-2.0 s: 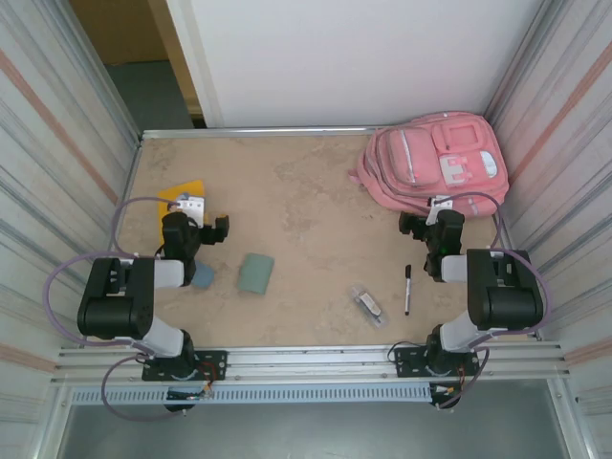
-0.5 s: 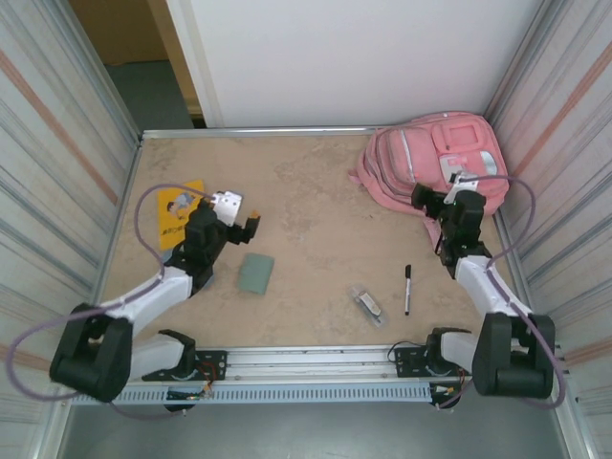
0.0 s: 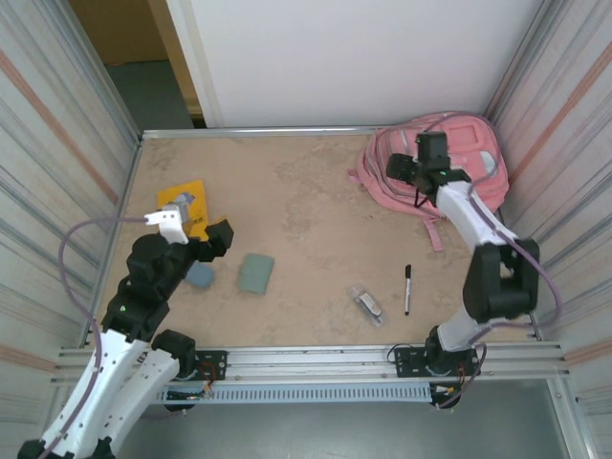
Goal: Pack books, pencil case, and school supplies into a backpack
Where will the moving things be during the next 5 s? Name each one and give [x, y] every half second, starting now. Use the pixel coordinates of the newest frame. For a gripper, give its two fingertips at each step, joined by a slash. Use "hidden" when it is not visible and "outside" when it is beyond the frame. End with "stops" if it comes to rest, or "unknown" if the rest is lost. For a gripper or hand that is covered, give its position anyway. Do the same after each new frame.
pink backpack: [433, 164] [433, 164] [420, 166] [362, 173] [343, 168] [324, 168] [323, 175] [321, 177] [319, 172] [318, 167] [318, 164]
robot's left gripper: [194, 219]/[227, 217] [219, 259]/[246, 253] [232, 272]/[259, 265] [252, 258]/[277, 251] [274, 231]/[297, 225] [287, 205]/[306, 201] [291, 192]/[292, 193] [293, 182]/[295, 183] [302, 168]/[303, 168] [309, 167]/[310, 168] [309, 168]/[310, 169]
robot's right gripper: [397, 163]/[424, 170] [388, 163]/[407, 162] [392, 166]/[392, 166] [343, 168]/[343, 168] [335, 145]/[335, 145] [328, 138]/[328, 138] [333, 146]/[334, 146] [344, 170]/[357, 176] [332, 246]/[347, 248] [331, 231]/[340, 233] [335, 232]/[335, 232]

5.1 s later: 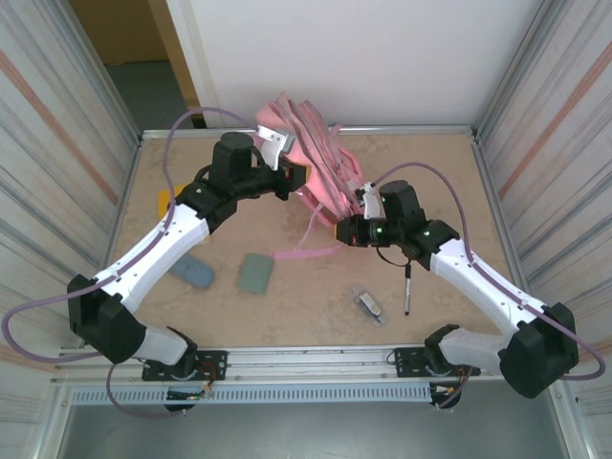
pink backpack: [318, 164] [328, 174] [331, 184] [333, 186] [335, 189] [333, 192] [342, 196] [346, 195] stops
robot's left gripper: [309, 167]/[310, 168] [310, 185]/[311, 186] [288, 200]/[307, 206] [251, 206]/[270, 196] [260, 209]/[265, 205] [264, 202]/[264, 202] [287, 188]/[287, 188] [287, 212]/[287, 212] [300, 232]/[300, 232] [310, 247]/[310, 247] [299, 246]/[309, 246]
robot's right gripper: [333, 231]/[333, 231] [314, 211]/[315, 211] [313, 210]/[314, 210] [318, 220]/[318, 220] [316, 225]/[316, 225] [316, 236]/[316, 236] [298, 240]/[299, 240] [309, 236]/[310, 237] [321, 241]/[323, 241] [318, 256]/[322, 256] [319, 256]/[328, 256]

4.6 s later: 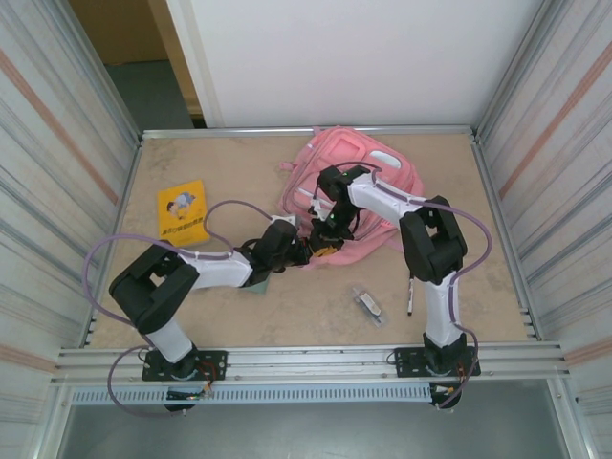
pink backpack: [350, 195] [350, 195] [351, 195] [351, 195] [349, 197] [348, 198] [343, 203] [339, 204] stops
robot's left gripper: [313, 246]/[313, 246] [300, 245]/[311, 245] [312, 254]/[327, 259] [306, 250]/[322, 255] [294, 249]/[311, 255] [300, 244]/[318, 249] [309, 241]/[324, 247] [321, 259]/[333, 263] [316, 250]/[329, 253] [316, 239]/[324, 240] [316, 238]/[318, 238]
robot's right gripper: [315, 254]/[319, 255] [327, 248]/[336, 248] [344, 249]/[355, 243] [338, 247]/[346, 237] [345, 244]/[347, 241] [336, 232]/[336, 231] [335, 233]/[335, 233] [327, 232]/[327, 232] stops

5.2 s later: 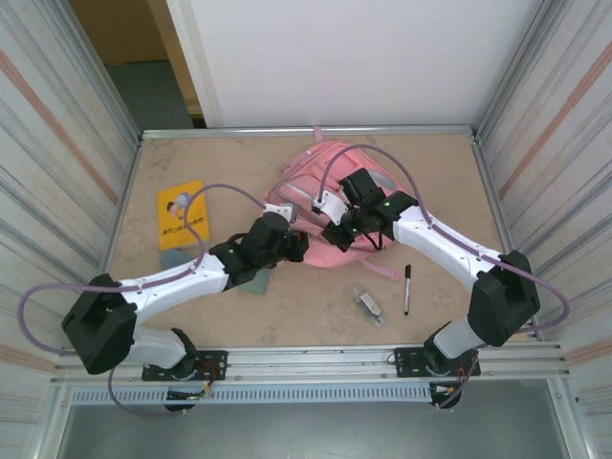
pink backpack: [338, 204] [343, 208] [350, 213] [354, 216] [349, 208] [342, 203] [343, 203] [344, 203] [344, 204] stops
robot's left gripper: [306, 235]/[307, 235] [283, 231]/[283, 231] [298, 243]/[298, 243] [312, 255]/[312, 255] [318, 260]/[318, 260] [345, 258]/[345, 258] [356, 262]/[356, 262] [358, 266]/[370, 271] [353, 259]/[371, 263] [360, 262]/[361, 262] [360, 266]/[361, 266]
robot's right gripper: [325, 233]/[325, 233] [334, 236]/[335, 234] [340, 242]/[372, 241] [349, 249]/[365, 269] [369, 239]/[369, 239] [383, 217]/[394, 227] [366, 240]/[385, 258] [370, 246]/[388, 264] [375, 244]/[391, 262] [377, 244]/[390, 260] [365, 248]/[381, 268]

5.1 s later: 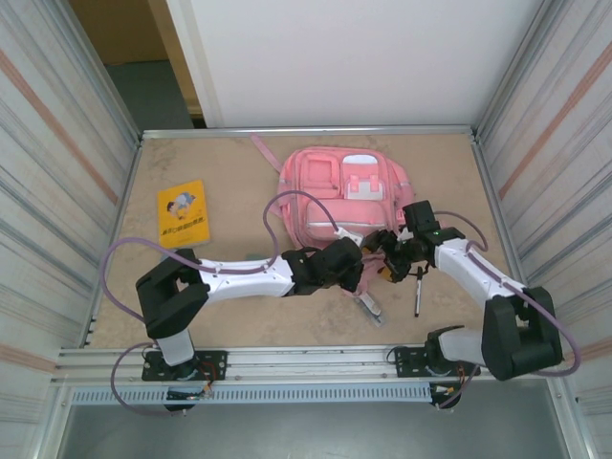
pink backpack: [344, 209] [345, 210] [340, 212] [345, 212] [346, 209] [340, 207] [340, 205] [341, 208] [342, 207] [333, 204] [324, 202]
robot's left gripper: [360, 268]/[361, 268] [347, 265]/[348, 266] [326, 262]/[327, 263] [361, 266]/[362, 267] [320, 254]/[321, 254] [287, 227]/[287, 227] [267, 220]/[280, 220] [294, 230]/[313, 229] [314, 230]/[335, 227] [323, 228]/[335, 224] [303, 217]/[303, 217]
robot's right gripper: [362, 250]/[377, 270] [375, 259]/[377, 261] [383, 247]/[397, 268] [374, 254]/[390, 276] [385, 256]/[385, 256] [377, 253]/[377, 253] [366, 252]/[372, 258] [379, 240]/[397, 249] [390, 226]/[406, 237] [386, 222]/[397, 231] [366, 218]/[369, 220]

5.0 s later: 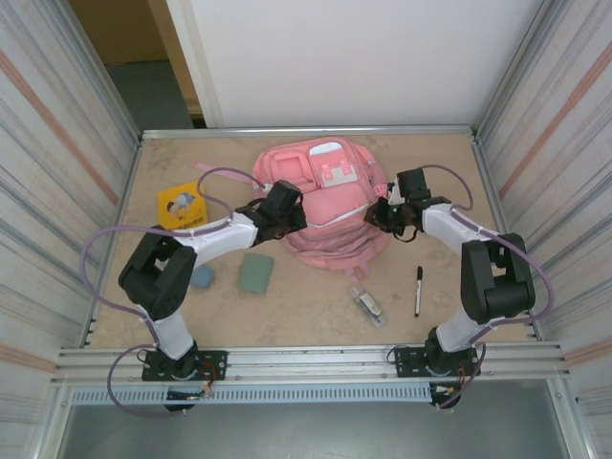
pink backpack: [324, 202] [323, 208] [326, 212] [328, 206] [329, 202] [330, 202] [332, 204] stops
yellow book: [183, 214] [183, 214] [183, 214] [183, 214] [183, 214] [183, 214] [183, 215] [184, 216] [194, 218] [236, 232] [238, 240]
blue pencil case: [187, 268] [187, 268] [187, 268] [187, 268] [187, 268] [187, 268] [187, 268] [187, 268] [197, 275] [207, 291] [203, 294]
green wallet: [255, 273] [255, 273] [255, 273] [255, 273] [255, 273] [255, 273] [255, 273] [255, 273] [255, 273] [257, 277] [261, 291]
robot's left gripper: [302, 216]/[303, 216] [289, 192]/[289, 192] [292, 177]/[292, 177] [289, 189]/[297, 187] [220, 198]/[236, 190] [216, 228]/[232, 222] [252, 232]/[270, 227] [184, 224]/[213, 211] [214, 228]/[242, 217] [256, 243]/[283, 232] [214, 238]/[242, 221]
robot's right gripper: [365, 218]/[368, 220] [357, 194]/[359, 196] [362, 201]/[362, 201] [354, 228]/[355, 228] [353, 221]/[365, 223] [340, 227]/[352, 229] [336, 225]/[348, 227] [334, 225]/[348, 226] [336, 225]/[350, 226] [330, 225]/[342, 225] [272, 225]/[284, 223]

